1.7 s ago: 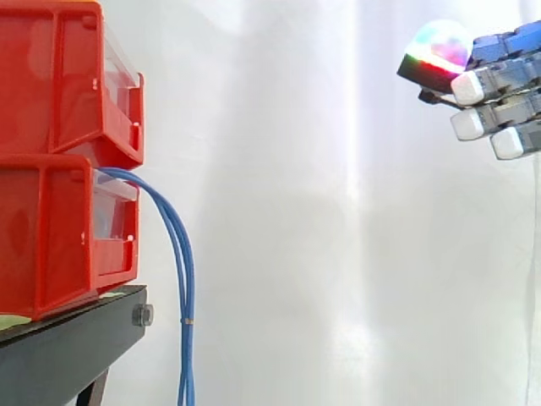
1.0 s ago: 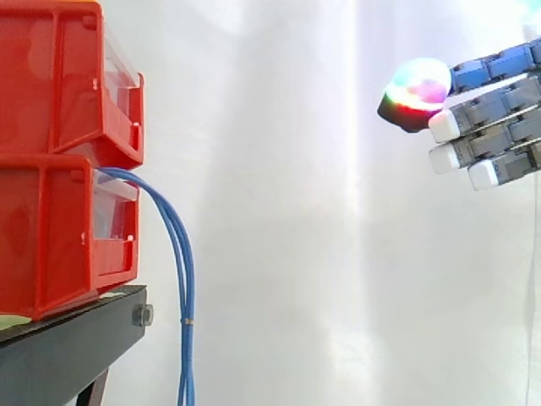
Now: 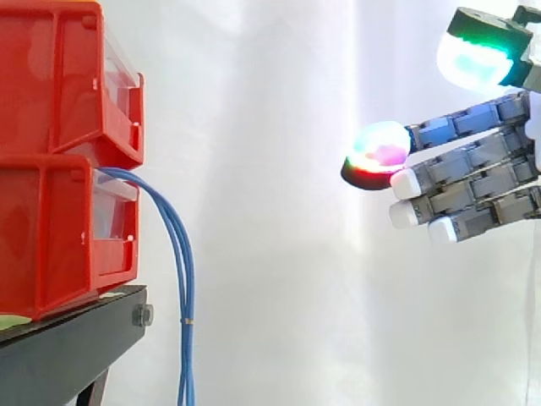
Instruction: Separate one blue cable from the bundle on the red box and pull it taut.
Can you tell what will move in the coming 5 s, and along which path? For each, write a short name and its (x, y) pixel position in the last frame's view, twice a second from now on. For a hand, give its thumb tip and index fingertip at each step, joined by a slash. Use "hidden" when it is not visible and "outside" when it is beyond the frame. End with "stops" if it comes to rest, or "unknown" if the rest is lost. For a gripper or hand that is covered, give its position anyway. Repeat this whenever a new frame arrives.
five-fingered robot hand: (452, 59)/(367, 150) (435, 95)/(354, 181) (417, 131)/(341, 212) (404, 158)/(332, 236) (397, 172)/(329, 247) (386, 200)/(317, 270) (372, 239)/(298, 300) (362, 245)/(290, 304) (337, 262)/(270, 320) (269, 299)/(206, 361) (253, 259)/(169, 325)

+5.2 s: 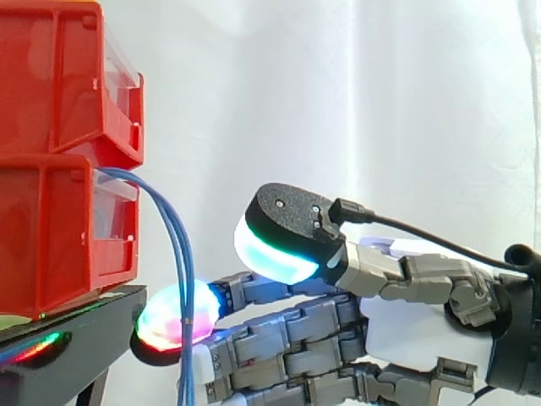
blue cable: (173, 262) (173, 262) (173, 262) (179, 262) (189, 262) (206, 260) (221, 258) (239, 256) (260, 254) (272, 248) (268, 243)
blue cable: (172, 264) (172, 264) (172, 264) (176, 264) (186, 263) (202, 262) (216, 260) (233, 259) (251, 258) (262, 252) (259, 246)
blue cable: (167, 266) (167, 266) (167, 266) (173, 266) (183, 265) (201, 263) (217, 261) (236, 259) (258, 256) (270, 250) (266, 245)
five-fingered robot hand: (250, 249)/(161, 316) (253, 266)/(161, 332) (239, 328)/(145, 391) (220, 322)/(148, 370) (213, 307)/(162, 338) (226, 284)/(190, 307) (241, 267)/(216, 299) (254, 237)/(235, 286) (266, 197)/(251, 268) (272, 202)/(260, 247) (283, 182)/(260, 236)

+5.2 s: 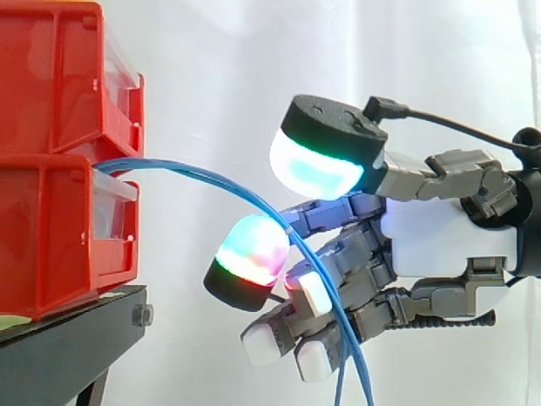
blue cable: (265, 241) (266, 243) (270, 241) (283, 237) (277, 233) (266, 227) (274, 229) (282, 228) (287, 225) (292, 223) (301, 223)
blue cable: (257, 244) (259, 245) (260, 244) (270, 239) (266, 236) (256, 229) (264, 231) (274, 229) (278, 224) (279, 222) (289, 222)
blue cable: (264, 243) (265, 244) (268, 243) (281, 239) (275, 235) (264, 228) (271, 230) (279, 230) (284, 226) (289, 224) (297, 225)
five-fingered robot hand: (289, 169)/(260, 233) (287, 206)/(265, 233) (279, 161)/(265, 228) (282, 186)/(265, 212) (284, 151)/(265, 207) (285, 172)/(258, 191) (288, 169)/(260, 194) (304, 170)/(270, 195) (318, 165)/(278, 187) (321, 166)/(281, 180) (308, 156)/(288, 186)

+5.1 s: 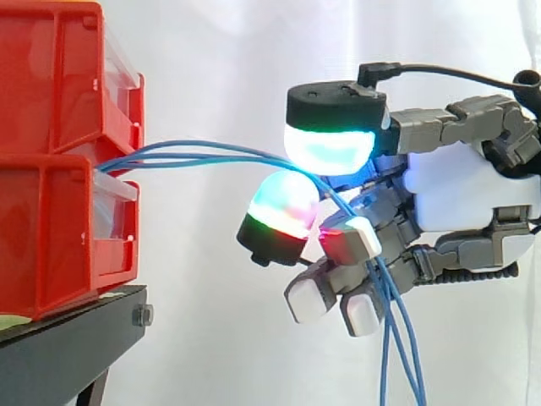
blue cable: (303, 223) (303, 216) (311, 212) (312, 211) (321, 206) (323, 199) (326, 192) (341, 193) (350, 200) (325, 201) (310, 201)
blue cable: (292, 222) (289, 214) (295, 210) (297, 208) (306, 206) (309, 204) (311, 202) (321, 201) (324, 201) (311, 200) (306, 203)
blue cable: (299, 225) (294, 216) (305, 211) (307, 210) (314, 207) (316, 205) (317, 203) (333, 203) (345, 204) (323, 203) (236, 235)
five-fingered robot hand: (304, 154)/(290, 188) (333, 162)/(289, 149) (327, 103)/(293, 142) (323, 112)/(299, 140) (317, 85)/(305, 135) (322, 90)/(304, 129) (327, 94)/(304, 123) (334, 78)/(305, 120) (340, 86)/(307, 120) (337, 70)/(307, 120) (333, 69)/(307, 119)

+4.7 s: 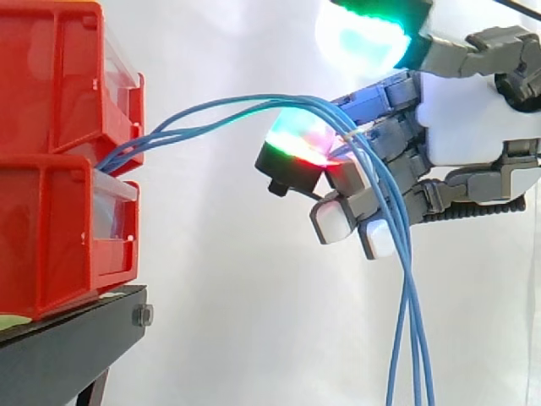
blue cable: (310, 201) (310, 201) (311, 194) (314, 183) (337, 168) (344, 156) (351, 188) (330, 162) (336, 172) (342, 183) (341, 182)
blue cable: (305, 200) (307, 204) (263, 218) (188, 239) (212, 235) (210, 245) (199, 260) stops
blue cable: (309, 203) (187, 256) (135, 277) (128, 278) (137, 276) (147, 273) stops
five-fingered robot hand: (335, 47)/(306, 119) (332, 83)/(308, 118) (331, 91)/(309, 111) (330, 78)/(310, 100) (331, 73)/(311, 94) (354, 61)/(332, 79) (382, 118)/(359, 129) (374, 85)/(361, 133) (371, 85)/(355, 134) (368, 85)/(348, 135) (368, 93)/(346, 137)

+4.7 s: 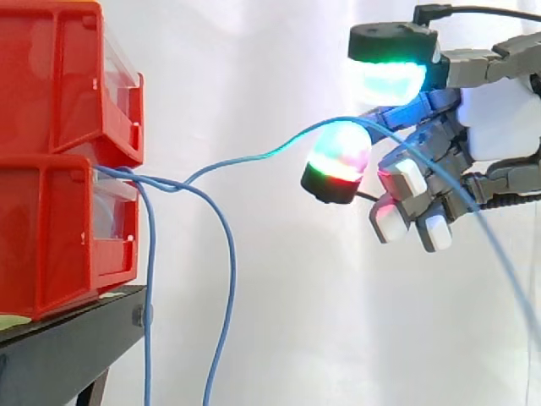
blue cable: (345, 187) (338, 179) (331, 172) (325, 164) (339, 172) (324, 148) (320, 137) (321, 130) (321, 124) (353, 174) (364, 195)
blue cable: (198, 260) (199, 259) (201, 259) (203, 258) (206, 257) (206, 256) (207, 256) (209, 255) (211, 254) (202, 257) (198, 258)
five-fingered robot hand: (367, 85)/(346, 135) (369, 99)/(347, 137) (372, 112)/(348, 139) (374, 125)/(349, 141) (387, 124)/(353, 132) (396, 93)/(366, 125) (401, 80)/(376, 114) (405, 74)/(386, 102) (409, 68)/(396, 90) (424, 105)/(403, 125) (438, 126)/(413, 147)

